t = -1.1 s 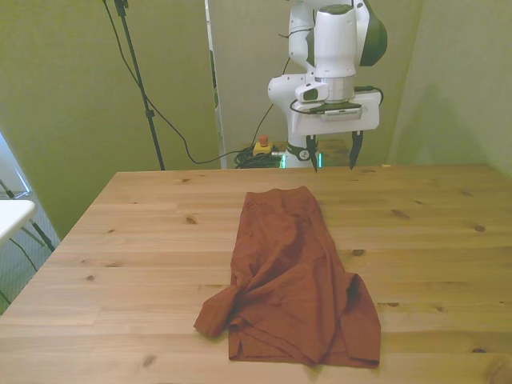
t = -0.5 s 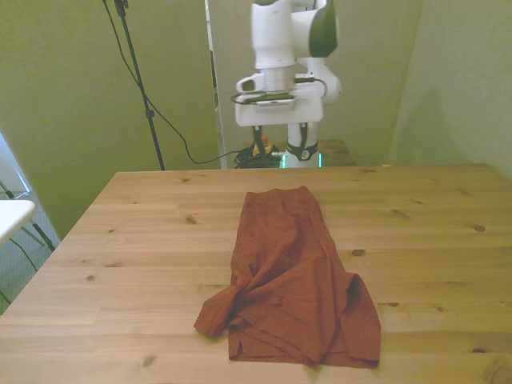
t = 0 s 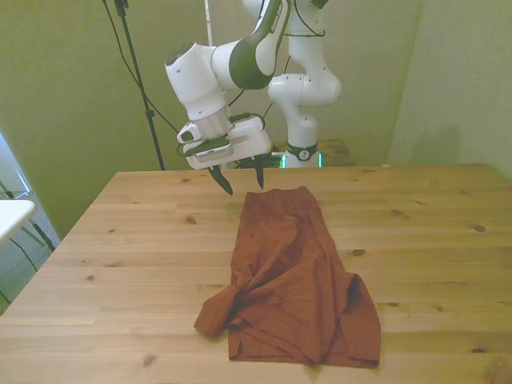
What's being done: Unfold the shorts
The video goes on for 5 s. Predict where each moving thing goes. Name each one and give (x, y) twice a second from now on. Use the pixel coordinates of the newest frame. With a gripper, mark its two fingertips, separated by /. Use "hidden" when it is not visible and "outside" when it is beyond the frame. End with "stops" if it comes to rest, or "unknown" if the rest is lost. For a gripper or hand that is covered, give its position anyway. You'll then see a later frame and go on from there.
rust-colored shorts: (294, 286) (294, 286) (294, 286) (295, 287) (295, 287) (298, 284) (300, 281) (303, 278) stops
gripper: (232, 190)/(260, 184) (240, 197)/(267, 188) (246, 200)/(268, 190) (252, 198)/(264, 193) (259, 192)/(260, 192) (296, 167)/(296, 167) (337, 159)/(337, 159) (363, 169)/(363, 169) (377, 175)/(386, 169) (321, 210)/(353, 204) (242, 229)/(276, 238)

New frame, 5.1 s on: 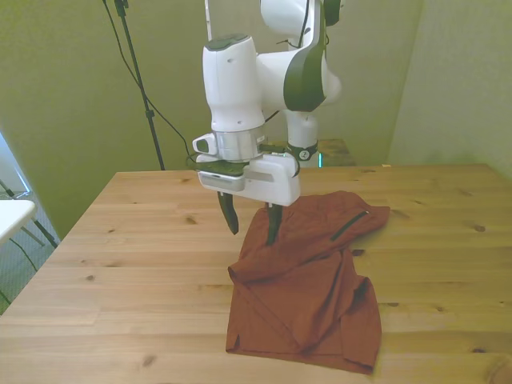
rust-colored shorts: (306, 280) (306, 280) (306, 280) (307, 280) (307, 280) (316, 281) (328, 282) (340, 283) (349, 285) stops
gripper: (233, 230)/(264, 242) (225, 252)/(253, 269) (243, 265)/(275, 279) (249, 267)/(268, 275) (262, 270)/(267, 271) (330, 263)/(330, 263) (415, 279)/(415, 279) (468, 282)/(468, 282) (491, 286)/(491, 286) (475, 288)/(494, 288) (389, 233)/(426, 238)

